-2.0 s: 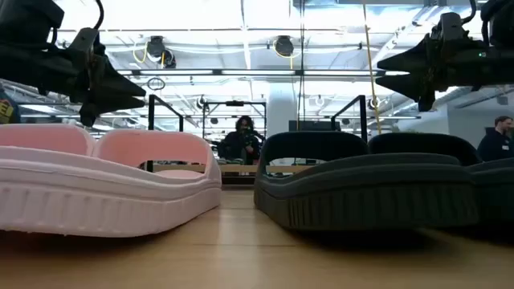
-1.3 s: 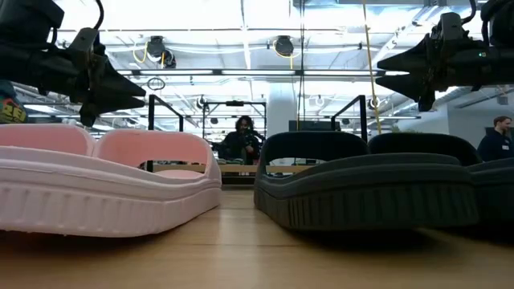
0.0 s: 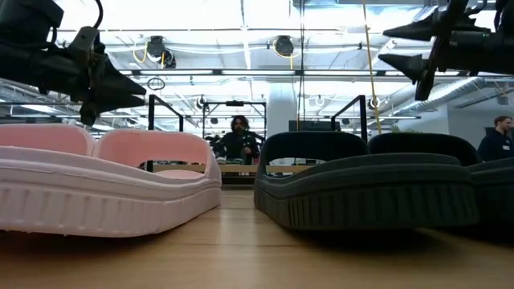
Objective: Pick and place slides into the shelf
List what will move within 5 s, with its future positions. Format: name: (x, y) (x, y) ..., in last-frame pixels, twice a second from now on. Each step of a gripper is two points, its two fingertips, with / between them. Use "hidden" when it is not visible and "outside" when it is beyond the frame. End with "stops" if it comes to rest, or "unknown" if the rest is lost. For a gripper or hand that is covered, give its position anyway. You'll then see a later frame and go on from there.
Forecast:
robot's left gripper: (145, 103)/(147, 94) (150, 58)/(148, 43) outside outside outside outside (24, 83)/(13, 84) (37, 96)/(25, 100) (42, 121)/(34, 132) (49, 135)/(40, 149) (67, 154)/(64, 166)
robot's right gripper: (381, 44)/(378, 65) outside outside outside outside outside outside outside outside outside outside

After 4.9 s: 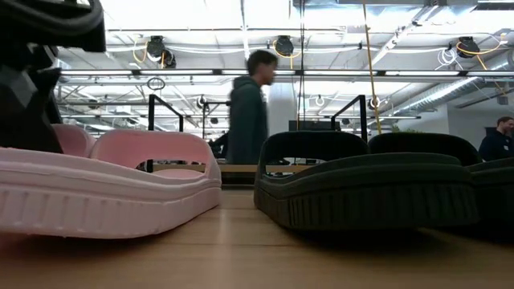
pink slide: (35, 157) (39, 144) (90, 39) (198, 10) (214, 73) (202, 122) (195, 139) (191, 146) (188, 150) stops
robot's left gripper: (64, 151)/(60, 165) (68, 153)/(67, 153) (106, 37)/(106, 37) (205, 17)/(205, 17) (224, 80)/(224, 80) (209, 125)/(209, 125) (206, 137)/(206, 137) (199, 141)/(199, 141) (199, 145)/(199, 145) (197, 147)/(197, 147) (193, 148)/(193, 151)

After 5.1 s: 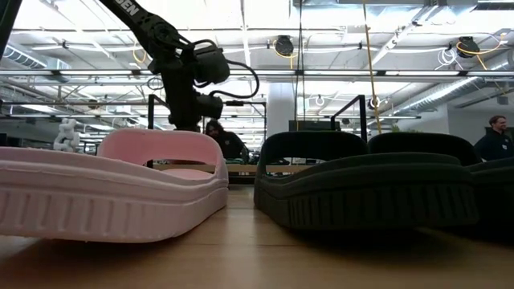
pink slide: (115, 187) (115, 187) (115, 187) (115, 187) (115, 187) (115, 187) (115, 187) (115, 187) (115, 187) (125, 177) (171, 99)
robot's left gripper: (193, 148)/(193, 151) (193, 146)/(193, 153) (195, 143)/(195, 154) (192, 132)/(193, 143) (196, 98)/(195, 107) (208, 3)/(202, 3) (175, 7)/outside (147, 61)/(126, 47) (171, 125)/(162, 142) (182, 140)/(181, 160) (182, 98)/(182, 98)

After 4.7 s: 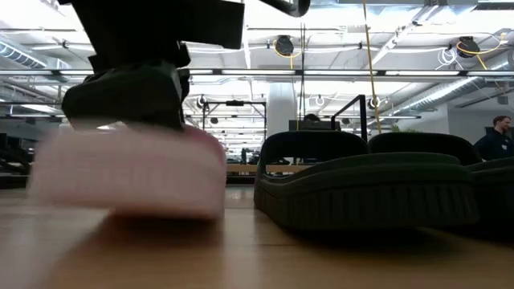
pink slide: (133, 170) (196, 52) (229, 34) (240, 82) (244, 120) (238, 135) (235, 140) (233, 143) (227, 149) stops
robot's left gripper: (182, 151)/(182, 158) (205, 21)/(205, 21) (237, 13)/(237, 13) (257, 80)/(257, 80) (249, 118)/(249, 118) (247, 130)/(247, 130) (242, 132)/(242, 133) (240, 136)/(240, 137) (236, 143)/(236, 144) stops

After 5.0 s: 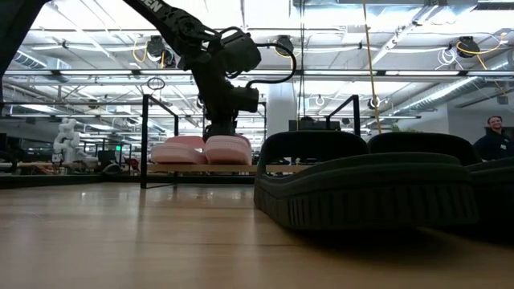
robot's left gripper: (235, 142)/(234, 145) (234, 140)/(233, 144) (235, 142)/(234, 146) (235, 142)/(234, 146) (233, 142)/(233, 146) (231, 145)/(230, 148) (231, 145)/(230, 148) (230, 140)/(229, 150) (236, 126)/(235, 139) (220, 26)/(222, 31) outside

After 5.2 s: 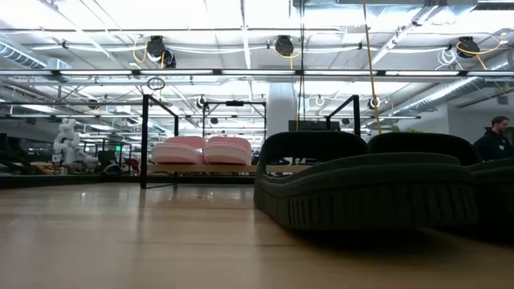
black slide: (363, 184) (363, 184) (363, 184) (344, 182) (321, 179) (296, 174) (293, 92) (286, 83) (277, 96) (274, 110) (276, 123)
black slide: (470, 181) (470, 181) (470, 181) (464, 181) (457, 181) (451, 181) stops
robot's right gripper: outside outside (359, 93)/(340, 97) (327, 151)/(317, 145) (300, 152)/(298, 142) (300, 153)/(300, 152) (296, 99)/(296, 99) (271, 39)/(271, 39) (271, 83)/(271, 83) (273, 98)/(273, 98) (275, 112)/(275, 112)

